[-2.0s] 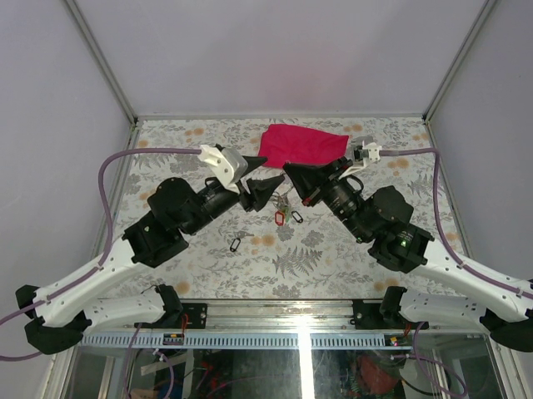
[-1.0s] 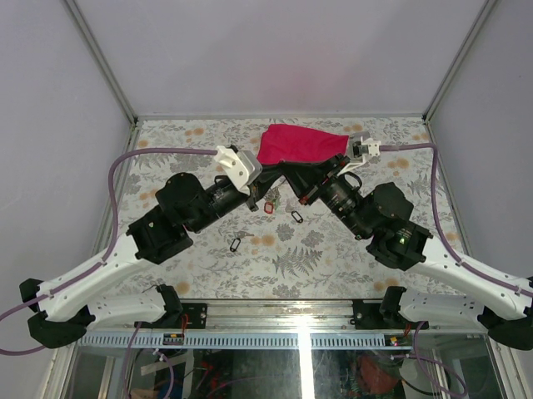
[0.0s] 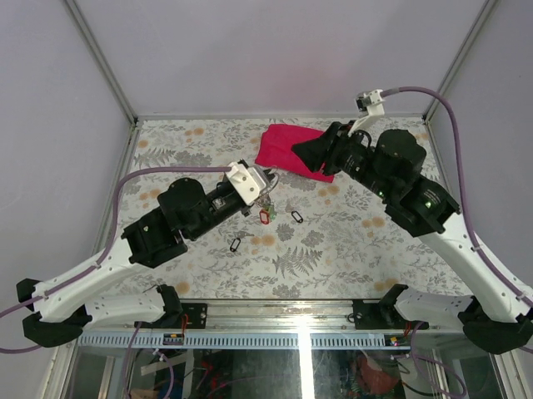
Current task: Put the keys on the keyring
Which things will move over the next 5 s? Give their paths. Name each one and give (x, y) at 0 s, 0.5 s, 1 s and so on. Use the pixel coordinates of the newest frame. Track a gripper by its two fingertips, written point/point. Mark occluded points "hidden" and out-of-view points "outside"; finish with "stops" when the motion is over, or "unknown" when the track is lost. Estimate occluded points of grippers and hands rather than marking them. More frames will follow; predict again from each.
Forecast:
metal keyring with tagged keys: (267, 197) (265, 199) (265, 198) (266, 198) (268, 200) (268, 203) (260, 206) (251, 208) (242, 210) (230, 208) (218, 206)
robot's left gripper: (274, 173)/(275, 174) (271, 176)/(272, 177) (274, 178)/(275, 179) (273, 176)/(276, 180) (274, 177)/(275, 179) (273, 181)/(274, 182) (266, 183)/(267, 184) (250, 184)/(251, 185) (239, 182)/(240, 183) (219, 178)/(220, 179) (210, 177)/(211, 178)
robot's right gripper: (293, 147)/(303, 145) (274, 170)/(279, 166) (273, 170)/(273, 170) (273, 170)/(273, 170) (273, 170)/(273, 170) (287, 167)/(295, 162) (307, 200)/(319, 196) (284, 232)/(294, 232) (245, 235)/(253, 233) (238, 234)/(242, 226) (230, 226)/(236, 218)

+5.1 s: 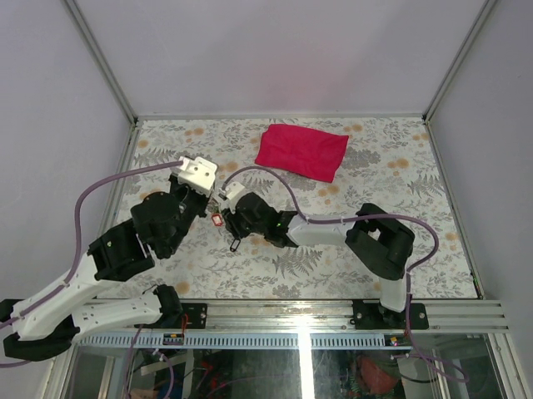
metal keyring with tagged keys: (215, 205) (206, 202) (198, 199) (194, 198) (197, 199) (217, 206) (243, 214) (256, 219) (265, 224) (268, 226) (269, 225)
key with black tag: (239, 241) (239, 242) (239, 244) hidden hidden (275, 227) (293, 208) (292, 195) (290, 196) (286, 199) (282, 203)
robot's left gripper: (207, 175)/(208, 175) (191, 167)/(192, 168) (190, 167)/(192, 168) (190, 167)/(192, 168) (192, 169)/(194, 170) (221, 180)/(222, 182) (248, 194)/(249, 195) (264, 200)/(265, 202) (275, 207)/(275, 209) (278, 208)/(279, 210) (281, 209)/(281, 211)
robot's right gripper: (228, 227)/(235, 220) (234, 236)/(241, 232) (234, 238)/(241, 233) (238, 235)/(238, 235) (247, 238)/(247, 238) (271, 215)/(271, 215) (295, 195)/(295, 195) (286, 187)/(286, 187) (288, 183)/(288, 183) (282, 189)/(282, 189) (274, 194)/(274, 194)

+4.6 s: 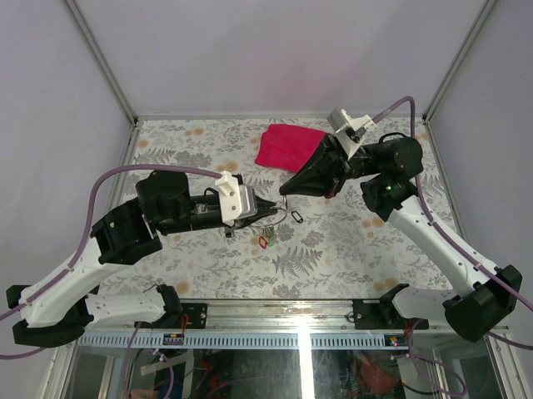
key with black tag: (285, 200) (281, 204) (281, 206) (281, 208) (281, 211) (280, 213) (280, 215) (280, 216) (281, 217) (291, 236) (286, 224)
robot's left gripper: (279, 208)/(279, 210) (281, 209)/(281, 211) (281, 209)/(281, 211) (281, 210)/(281, 212) (280, 211)/(280, 213) (278, 213)/(279, 215) (277, 214)/(278, 216) (277, 214)/(278, 216) (276, 215)/(277, 216) (270, 204)/(271, 205) (269, 202)/(270, 204)
robot's right gripper: (280, 190)/(280, 190) (274, 196)/(274, 196) (275, 198)/(275, 198) (274, 200)/(274, 200) (274, 204)/(274, 204) (274, 206)/(274, 206) (274, 208)/(274, 208) (274, 209)/(274, 209) (275, 209)/(275, 209) (288, 229)/(288, 229) (284, 209)/(284, 209)

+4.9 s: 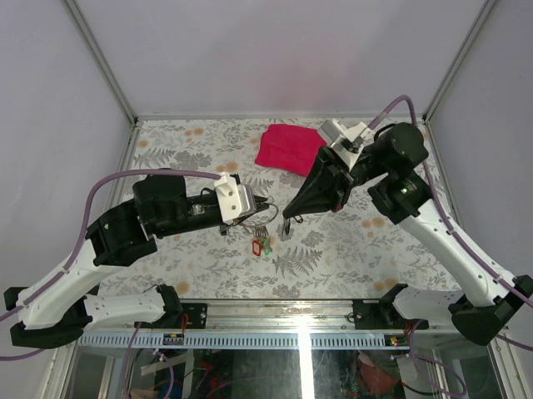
metal keyring with tagged keys: (261, 225) (259, 225) (260, 224) (263, 223) (263, 223) (264, 224) (264, 226) (262, 222) (257, 214) (254, 207) (257, 211)
key with black tag: (286, 225) (282, 215) (280, 210) (279, 208) (279, 208) (278, 209) (277, 210) (278, 217) (279, 207) (281, 195) (278, 197)
robot's left gripper: (270, 202)/(270, 204) (266, 203)/(267, 205) (268, 206)/(269, 208) (274, 207)/(275, 209) (276, 207)/(276, 209) (276, 208)/(276, 210) (275, 209)/(275, 211) (274, 206)/(274, 208) (267, 194)/(267, 196) (262, 187)/(262, 188) (265, 190)/(266, 192)
robot's right gripper: (284, 213)/(284, 213) (279, 202)/(279, 202) (275, 194)/(275, 194) (273, 194)/(273, 194) (271, 198)/(271, 198) (269, 201)/(269, 201) (271, 202)/(271, 202) (272, 212)/(272, 212) (269, 199)/(269, 199) (277, 182)/(277, 182) (274, 181)/(274, 181)

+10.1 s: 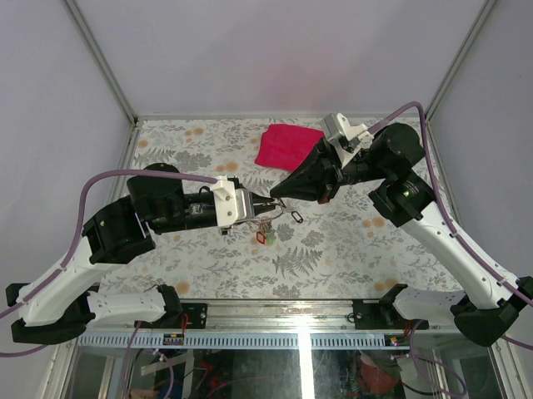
robot's right gripper: (271, 193)/(271, 193) (269, 196)/(269, 196) (269, 198)/(269, 198) (271, 199)/(271, 199) (270, 200)/(270, 200) (271, 201)/(271, 201) (271, 201)/(271, 201) (270, 202)/(270, 202) stops

